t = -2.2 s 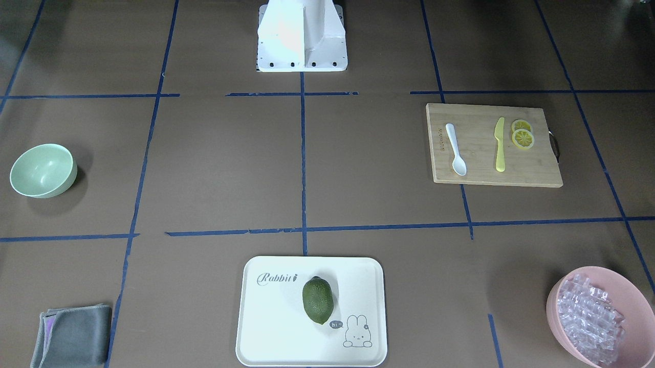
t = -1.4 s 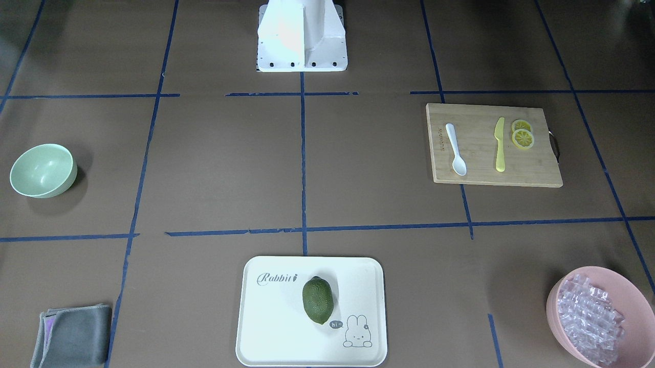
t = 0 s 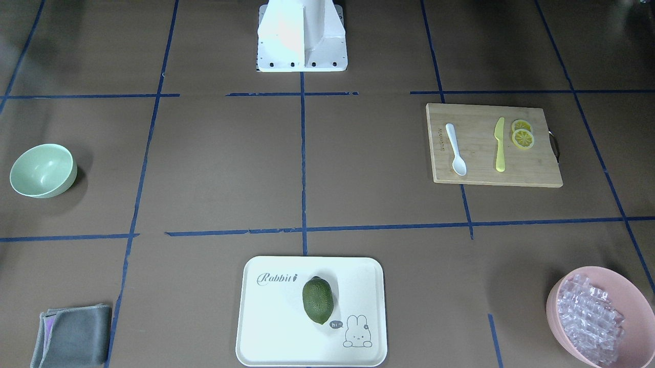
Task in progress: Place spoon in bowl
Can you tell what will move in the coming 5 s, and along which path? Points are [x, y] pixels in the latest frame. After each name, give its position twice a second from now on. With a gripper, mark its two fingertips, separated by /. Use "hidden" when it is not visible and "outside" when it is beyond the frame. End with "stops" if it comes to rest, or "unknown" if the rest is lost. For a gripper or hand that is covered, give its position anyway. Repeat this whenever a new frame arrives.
light green bowl: [43, 171] [43, 171] [44, 171] [46, 171] [48, 171] [59, 162] [100, 152] [181, 143] [233, 142] [274, 143] [307, 145]
robot's right gripper: outside outside [19, 170]/outside [39, 169]/[3, 174] [40, 172]/[17, 175] [35, 169]/[34, 169] [70, 160]/[68, 161] [153, 148]/[152, 149] [250, 137]/[249, 137] [281, 139]/[279, 139] [281, 146]/[279, 146]

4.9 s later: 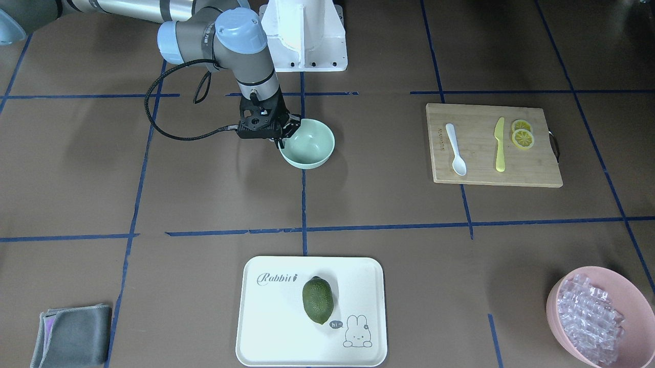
robot's left gripper: outside outside outside outside/[635, 100] [567, 110]/[529, 107] [512, 141]/[476, 140] [483, 160]/[452, 160] [480, 159]/[450, 159] [472, 154]/[443, 154] stops
robot's right gripper: [282, 145]/[280, 145] [282, 148]/[279, 148] [295, 146]/[266, 147] [248, 149]/[208, 149] [182, 156]/[137, 160] [116, 158]/[69, 165] [88, 159]/[42, 168] stops

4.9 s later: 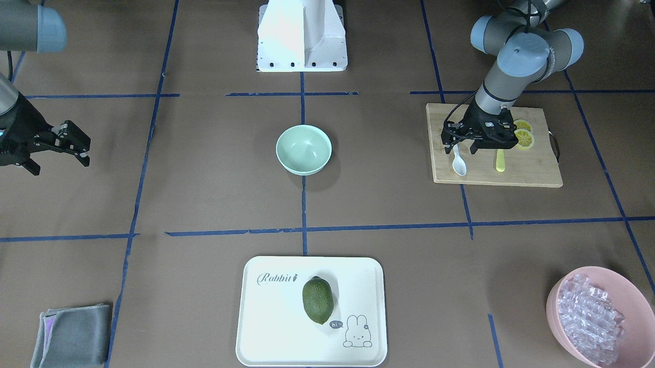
white plastic spoon: [456, 151] [456, 151] [456, 151] [457, 150] [457, 147] [418, 140] [369, 132] [331, 128] [320, 134] [309, 139] [301, 143]
robot's left gripper: [471, 153]/[447, 153] [470, 152]/[446, 152] [467, 152]/[446, 152] [460, 152]/[450, 152] [459, 149]/[453, 149] [454, 121]/[448, 121] [395, 120]/[389, 120] [318, 125]/[312, 126] [304, 131]/[298, 131] [307, 131]/[296, 132] [329, 126]/[292, 128]
robot's right gripper: [87, 163]/[41, 172] [87, 163]/[41, 172] [86, 164]/[40, 172] [83, 164]/[37, 172] [82, 164]/[36, 172] [82, 164]/[36, 172] [73, 163]/[26, 170] [38, 162]/outside [28, 163]/outside stops

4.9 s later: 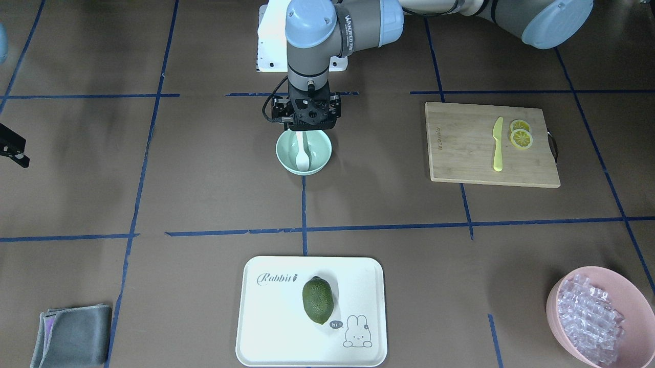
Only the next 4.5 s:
robot's left gripper: [324, 127]/[288, 130] [385, 120]/[346, 119] [487, 129]/[444, 125] [585, 132]/[539, 126] outside/[617, 133] outside outside stops
robot's right gripper: [26, 164]/outside outside outside outside stops

